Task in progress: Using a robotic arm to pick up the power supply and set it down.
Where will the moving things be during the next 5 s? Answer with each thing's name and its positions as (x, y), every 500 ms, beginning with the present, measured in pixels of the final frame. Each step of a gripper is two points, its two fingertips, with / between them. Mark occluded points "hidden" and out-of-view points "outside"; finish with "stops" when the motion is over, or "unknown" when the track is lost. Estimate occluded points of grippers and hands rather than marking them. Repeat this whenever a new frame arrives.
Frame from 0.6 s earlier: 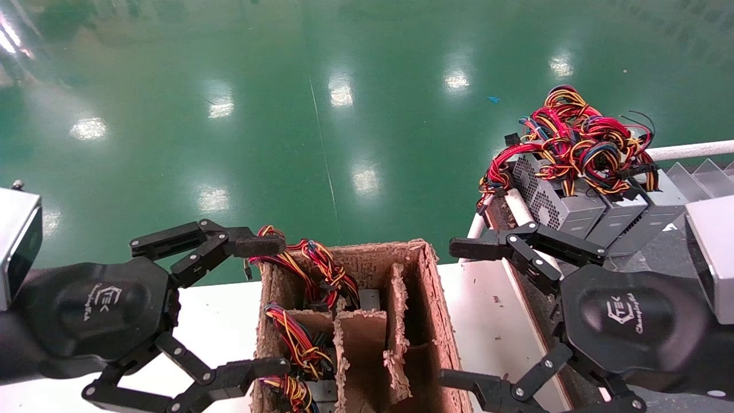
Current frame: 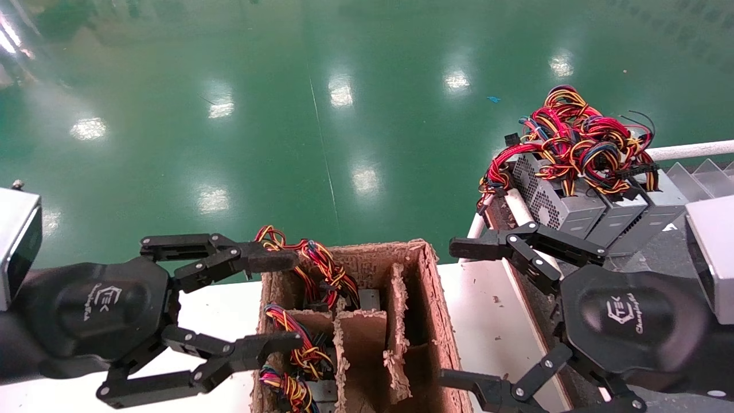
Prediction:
grey power supply with coloured cables: (300, 402) (300, 402) (300, 402) (300, 402) (300, 402) (302, 401) (303, 400) (305, 399) (370, 331) (451, 245) (573, 225)
robot's left gripper: (297, 349)/(293, 258) (306, 319)/(304, 280) (307, 303)/(306, 294) (307, 306)/(306, 290) (303, 329)/(301, 271) (293, 357)/(289, 251) (285, 371)/(282, 243) stops
robot's right gripper: (465, 380)/(467, 278) (460, 379)/(463, 281) (427, 387)/(435, 303) outside/(390, 343) outside/(326, 380) outside/(293, 387) outside/(285, 392) (283, 401)/(288, 386) (318, 312)/(323, 298) (443, 184)/(449, 170) (612, 154)/(620, 142)

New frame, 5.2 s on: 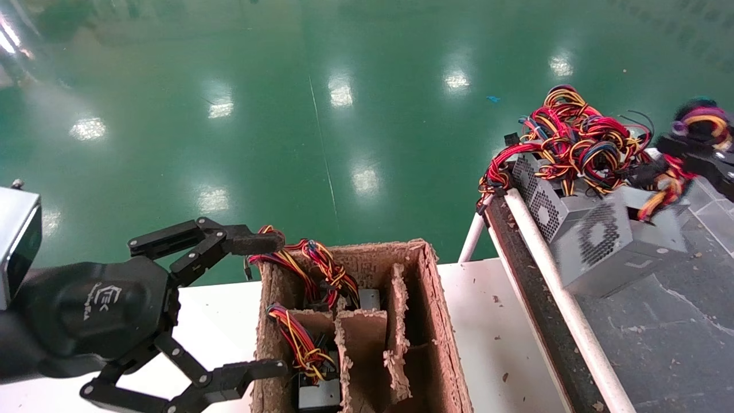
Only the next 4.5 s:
grey power supply with coloured cables: (631, 228) (663, 272) (621, 253) (594, 243) (592, 247) stops
robot's right gripper: (665, 158)/(675, 147) (679, 197)/(689, 189) (630, 188)/(639, 180) (611, 174)/(620, 165) (585, 180)/(602, 161) (540, 215)/(565, 175) (505, 261)/(527, 201) (477, 321)/(489, 241) (464, 387)/(465, 283) (464, 387)/(465, 283)

